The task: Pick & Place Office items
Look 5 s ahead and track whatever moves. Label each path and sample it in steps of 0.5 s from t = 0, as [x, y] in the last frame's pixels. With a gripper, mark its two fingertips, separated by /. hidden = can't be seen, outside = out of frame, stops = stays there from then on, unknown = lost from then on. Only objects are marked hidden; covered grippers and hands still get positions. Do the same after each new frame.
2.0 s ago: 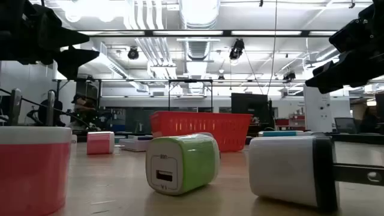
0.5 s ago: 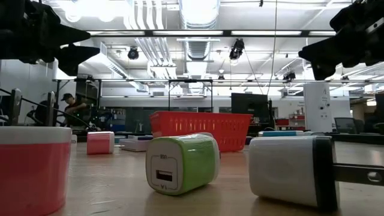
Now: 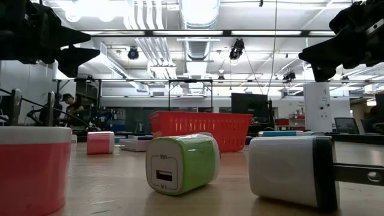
robot's left gripper: [100, 53]/[90, 39] [100, 55]/[90, 41] [100, 54]/[90, 43] [100, 52]/[90, 40] [100, 56]/[90, 45] [100, 56]/[90, 47] [101, 64]/[91, 55] [114, 66]/[106, 58] [146, 80]/[143, 82] [152, 110]/[150, 115] [153, 120]/[152, 123]
robot's right gripper: [302, 54]/[299, 57] [301, 56]/[298, 59] [301, 56]/[298, 59] [300, 68]/[299, 69] [293, 74]/[288, 83] [273, 70]/[268, 78] [256, 102]/[251, 104] [264, 99]/[257, 100] [272, 95]/[263, 97] [283, 102]/[272, 103] [280, 94]/[270, 96]

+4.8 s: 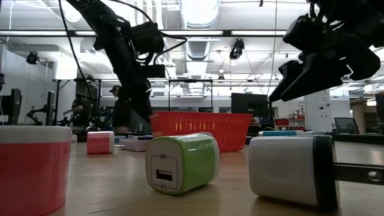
dark flat rectangular eraser: [146, 139] [146, 139] [146, 139] [146, 139] [147, 139] [147, 139] [147, 139] [147, 139] [148, 139] [153, 133] [159, 118]
robot's left gripper: [152, 119]/[151, 123] [154, 119]/[153, 123] [155, 120]/[154, 123] [152, 134]/[151, 136] [155, 143]/[154, 146] [154, 144]/[154, 147] [154, 145]/[154, 147] [155, 145]/[154, 146] [154, 145]/[153, 147] [163, 137]/[162, 139] [170, 120]/[170, 121]
robot's right gripper: [281, 100]/[270, 101] [280, 91]/[270, 94] [280, 91]/[270, 94] [280, 91]/[270, 94] [280, 92]/[270, 94] [280, 92]/[270, 94] [280, 91]/[270, 94] [280, 91]/[270, 94] [280, 91]/[270, 94] [279, 90]/[269, 93] [273, 81]/[264, 85]

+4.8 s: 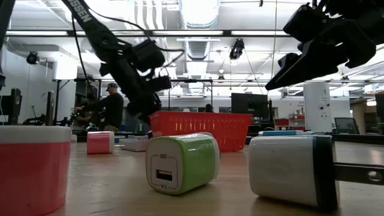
dark flat rectangular eraser: [156, 129] [164, 101] [172, 73] [173, 67] [184, 74] [205, 95] [201, 99] [195, 97] hidden hidden hidden
robot's left gripper: [168, 131]/[167, 133] [172, 98]/[172, 98] [179, 69]/[179, 67] [179, 64]/[179, 61] [190, 72]/[190, 69] [210, 94]/[211, 92] [206, 100]/[207, 99] [199, 98]/[200, 97] [200, 113]/[200, 113] [199, 120]/[198, 120] [196, 130]/[196, 130]
robot's right gripper: [276, 85]/[266, 89] [268, 71]/[259, 76] [262, 52]/[254, 58] [265, 49]/[257, 55] [265, 49]/[256, 55] [265, 51]/[257, 57] [266, 54]/[257, 59] stops

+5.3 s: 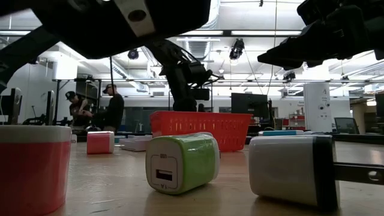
robot's left gripper: [195, 132]/[194, 133] [195, 132]/[194, 133] [195, 132]/[194, 133] [195, 132]/[194, 133] [195, 132]/[194, 133] [194, 135]/[194, 135] [196, 133]/[195, 133] [203, 110]/[203, 110] [196, 69]/[197, 68] [168, 41]/[166, 38] [161, 41]/[159, 37]
robot's right gripper: [266, 56]/[257, 60] [266, 56]/[257, 60] [266, 56]/[257, 60] [266, 56]/[257, 60] [266, 56]/[257, 60] [266, 56]/[257, 60] [266, 55]/[257, 60] [265, 55]/[257, 60] [263, 47]/[255, 51] [257, 47]/[250, 50] [258, 66]/[251, 67]

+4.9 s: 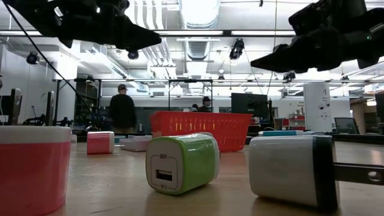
robot's right gripper: [257, 63]/[250, 66] [261, 70]/[254, 72] [255, 81]/[253, 83] [250, 92]/[249, 92] [256, 99]/[253, 101] [244, 123]/[241, 123] [243, 131]/[238, 131] [247, 138]/[241, 137] [248, 144]/[242, 143] stops

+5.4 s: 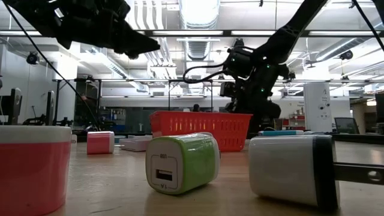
dark flat rectangular eraser: hidden hidden hidden [211, 105] [208, 85] [208, 81] [204, 95] [199, 108] hidden hidden hidden
robot's right gripper: [233, 140]/[229, 139] [227, 140]/[224, 138] [218, 124]/[216, 123] [210, 108]/[209, 107] [206, 87]/[206, 88] [209, 82]/[208, 84] [203, 95]/[203, 96] [197, 116]/[198, 118] [199, 124]/[200, 125] [204, 126]/[205, 128] [205, 127]/[206, 128]

